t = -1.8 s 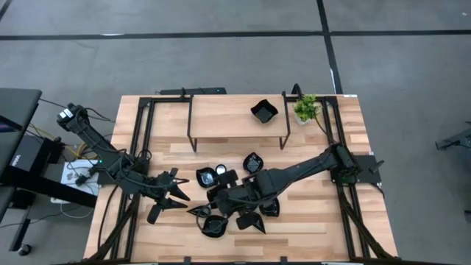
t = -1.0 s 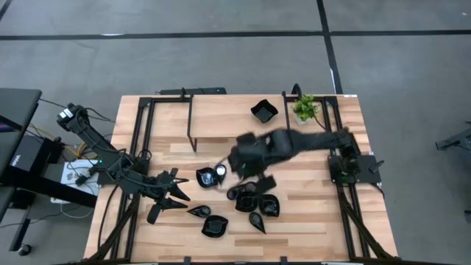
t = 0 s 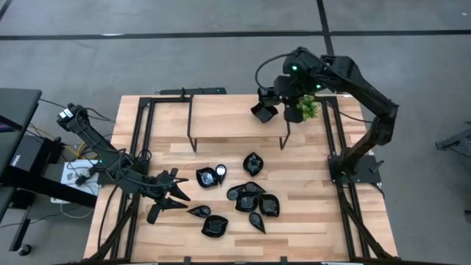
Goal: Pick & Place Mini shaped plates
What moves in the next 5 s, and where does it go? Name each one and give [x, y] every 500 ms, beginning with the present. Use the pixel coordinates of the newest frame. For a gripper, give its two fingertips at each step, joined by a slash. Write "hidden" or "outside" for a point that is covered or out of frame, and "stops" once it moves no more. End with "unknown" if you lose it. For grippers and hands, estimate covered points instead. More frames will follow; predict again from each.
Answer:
black square mini plate: [270, 96] [273, 96] [274, 97] [266, 102] [263, 104] [265, 107] stops
robot's right gripper: [275, 100]/[275, 100] [275, 106]/[275, 105] [277, 103]/[277, 102] [269, 110]/[269, 110] [267, 112]/[267, 111] [272, 114]/[272, 114] [272, 114]/[272, 114] [272, 115]/[272, 112] [270, 111]/[271, 108] [268, 113]/[269, 110] [260, 134]/[260, 131]

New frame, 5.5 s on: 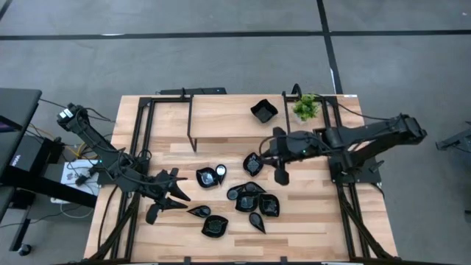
robot's left gripper: [191, 201]/[188, 207] [191, 201]/[188, 207] [191, 200]/[188, 206] [191, 200]/[188, 206] [189, 204]/[187, 209] [188, 222]/[185, 228] [190, 222]/[187, 227] [187, 218]/[183, 224] [188, 217]/[184, 223] [187, 204]/[185, 210] [187, 204]/[185, 209]
robot's right gripper: [258, 163]/[258, 159] [252, 187]/[252, 184] [233, 222]/[233, 219] [229, 229]/[228, 226] [226, 217]/[225, 214] [224, 200]/[225, 196] [221, 204]/[222, 200] [243, 194]/[244, 190] [249, 217]/[250, 214] [248, 222]/[248, 219] [249, 217]/[249, 214]

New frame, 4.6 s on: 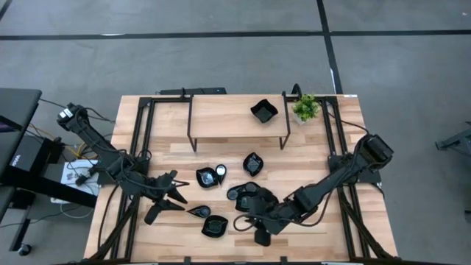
robot's right gripper: [245, 220]/[246, 216] [255, 214]/[256, 211] [270, 214]/[271, 211] [275, 208]/[276, 205] [287, 171]/[289, 169] [282, 198]/[284, 196] [274, 212]/[278, 209] [275, 213]/[279, 210] [277, 207]/[282, 204] [276, 209]/[280, 206] [276, 209]/[279, 207]

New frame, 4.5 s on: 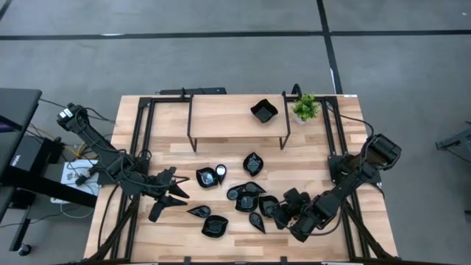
black leaf-shaped mini plate: [269, 207] [269, 208] [268, 210] [266, 215] [264, 219] [248, 200] [224, 165] [219, 134] [228, 105] [233, 87] [228, 108]
robot's left gripper: [189, 198]/[188, 204] [189, 198]/[188, 204] [189, 198]/[188, 204] [189, 198]/[188, 204] [189, 198]/[188, 204] [189, 198]/[188, 204] [189, 200]/[187, 206] [191, 196]/[189, 202] [193, 180]/[193, 185] [193, 167]/[194, 172] [195, 166]/[196, 171]
robot's right gripper: [276, 209]/[280, 205] [276, 209]/[279, 207] [277, 212]/[279, 211] [278, 213]/[278, 212] [276, 215]/[276, 215] [264, 217]/[265, 217] [235, 179]/[235, 179] [230, 110]/[230, 110] [244, 82]/[244, 82] [242, 85]/[242, 85] [232, 107]/[232, 107]

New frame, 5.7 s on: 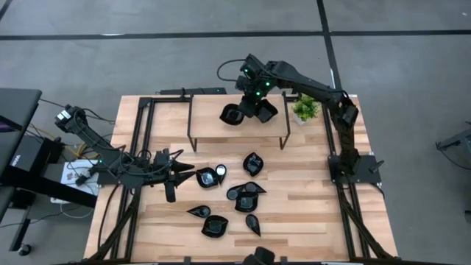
robot's left gripper: [195, 167]/[196, 172] [195, 167]/[196, 172] [195, 167]/[196, 172] [195, 167]/[196, 172] [195, 167]/[196, 172] [195, 167]/[196, 172] [195, 167]/[196, 172] [195, 167]/[196, 172] [196, 174]/[196, 179] [193, 192]/[192, 198] [189, 180]/[190, 185]
robot's right gripper: [240, 107]/[240, 107] [245, 108]/[245, 108] [249, 108]/[249, 107] [244, 104]/[244, 104] [246, 106]/[246, 106] [246, 107]/[247, 105] [246, 107]/[246, 105] [245, 108]/[245, 106] [243, 115]/[244, 114] [246, 150]/[246, 147] [255, 174]/[255, 171]

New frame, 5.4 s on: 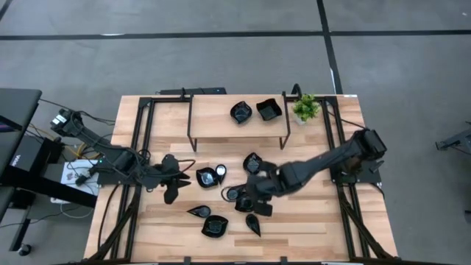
robot's right gripper: [256, 192]/[256, 190] [264, 175]/[266, 174] [261, 166]/[263, 165] [274, 165]/[274, 165] [263, 168]/[265, 168] [261, 167]/[263, 167] [262, 166]/[265, 166] [262, 166]/[266, 166] [261, 165]/[265, 165] [260, 165]/[264, 165] [256, 165]/[261, 165]

